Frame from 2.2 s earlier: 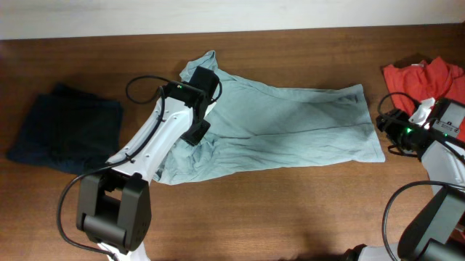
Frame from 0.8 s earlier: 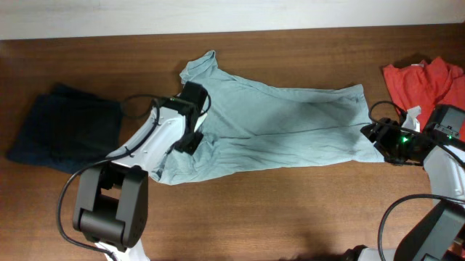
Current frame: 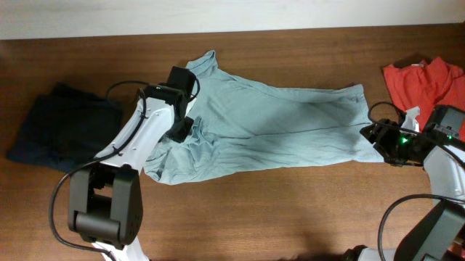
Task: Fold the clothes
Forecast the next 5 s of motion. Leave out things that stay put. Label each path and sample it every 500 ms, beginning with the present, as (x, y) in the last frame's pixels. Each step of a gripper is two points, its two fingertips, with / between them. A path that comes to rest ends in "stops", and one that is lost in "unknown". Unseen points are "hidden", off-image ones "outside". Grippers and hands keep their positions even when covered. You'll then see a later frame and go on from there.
robot's left gripper: (161, 127)/(175, 133) (173, 135)/(189, 141) (178, 141)/(180, 141) (180, 108)/(185, 110) (161, 125)/(181, 133) (182, 112)/(198, 121) (206, 108)/(216, 120) (202, 110)/(211, 121) (197, 114)/(202, 120) (203, 106)/(203, 106) (204, 101)/(211, 108)

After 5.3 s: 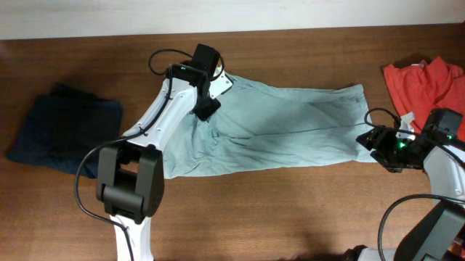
robot's left gripper: (196, 101)/(207, 111) (159, 134)/(174, 137) (158, 161)/(167, 159) (163, 166)/(163, 166) (159, 166)/(159, 166) (159, 165)/(159, 165) (149, 167)/(149, 167) (138, 156)/(141, 155) (141, 114)/(150, 112) (174, 103)/(186, 106) (179, 74)/(199, 83)
robot's right gripper: (357, 139)/(371, 153) (355, 144)/(369, 159) (356, 149)/(371, 164) (362, 146)/(373, 156) (360, 140)/(374, 151) (364, 151)/(364, 152) (381, 163)/(381, 163) (390, 143)/(391, 143) (371, 115)/(375, 117) (365, 126)/(371, 130) (360, 133)/(368, 138)

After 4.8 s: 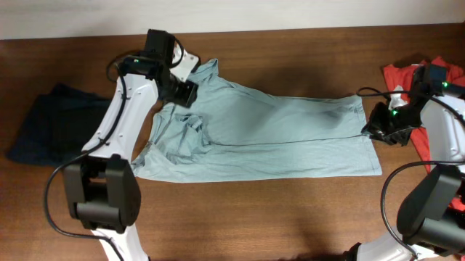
robot's left gripper: (178, 86)/(196, 93) (181, 78)/(199, 85) (186, 78)/(186, 78) (176, 52)/(176, 52) (175, 48)/(175, 48) (188, 85)/(188, 85) (187, 97)/(187, 97) (188, 97)/(188, 97) (188, 97)/(188, 97) (187, 97)/(187, 97) (168, 92)/(168, 92)
robot's right gripper: (361, 132)/(369, 136) (360, 134)/(367, 138) (360, 134)/(367, 139) (360, 134)/(367, 139) (360, 134)/(367, 139) (360, 133)/(368, 138) (357, 111)/(368, 117) (340, 110)/(348, 116) (343, 107)/(347, 110) (348, 113)/(348, 113) (373, 127)/(373, 127)

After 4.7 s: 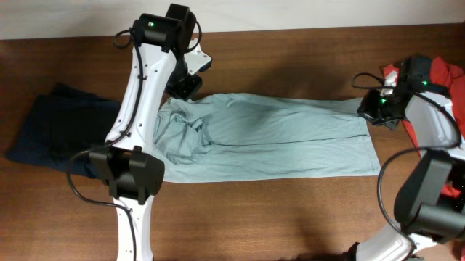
robot's left gripper: (183, 96)/(183, 96) (162, 90)/(162, 90) (164, 90)/(164, 90) (164, 87)/(164, 87) (166, 85)/(173, 88) (138, 73)/(162, 83) (145, 95)/(172, 102) (174, 110)/(188, 115) (181, 118)/(181, 118) (178, 135)/(178, 135) (180, 141)/(188, 143)
robot's right gripper: (361, 114)/(361, 114) (374, 133)/(374, 133) (372, 136)/(375, 137) (370, 138)/(377, 142) (370, 139)/(377, 143) (361, 135)/(374, 141) (354, 134)/(370, 143) (356, 134)/(373, 145) (368, 127)/(386, 138) stops

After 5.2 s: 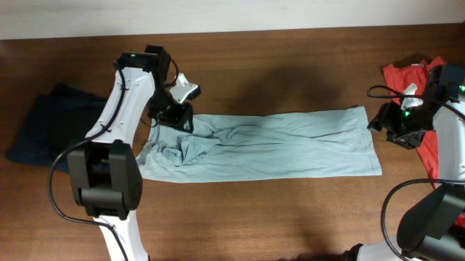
robot's left gripper: (183, 126)/(193, 129) (197, 137)/(206, 142) (202, 154)/(202, 154) (220, 167)/(220, 167) (213, 169)/(213, 169) (185, 149)/(189, 150) (184, 146)/(188, 147) (170, 171)/(170, 171) (170, 139)/(170, 139) (174, 140)/(174, 140) (172, 143)/(172, 143)
robot's right gripper: (368, 127)/(387, 138) (368, 127)/(387, 138) (368, 127)/(387, 138) (368, 127)/(387, 138) (368, 127)/(387, 138) (368, 126)/(387, 137) (368, 126)/(387, 137) (368, 127)/(387, 138) (367, 124)/(389, 137) (374, 122)/(379, 125) (352, 127)/(353, 127)

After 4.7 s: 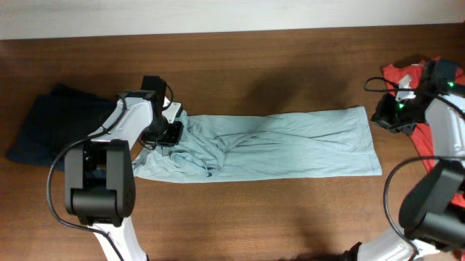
robot's left gripper: (172, 143)/(172, 143) (172, 143)/(172, 143) (168, 144)/(168, 144) (157, 148)/(158, 148) (137, 107)/(144, 108) (127, 99)/(141, 99) (125, 102)/(143, 103) stops
robot's right gripper: (369, 119)/(373, 121) (352, 139)/(354, 139) (368, 124)/(369, 124) (364, 124)/(367, 125) (378, 104)/(400, 120) (382, 128)/(399, 145) (357, 125)/(371, 138) (357, 131)/(364, 137) (360, 127)/(374, 136) (358, 134)/(373, 141) (360, 138)/(370, 143)

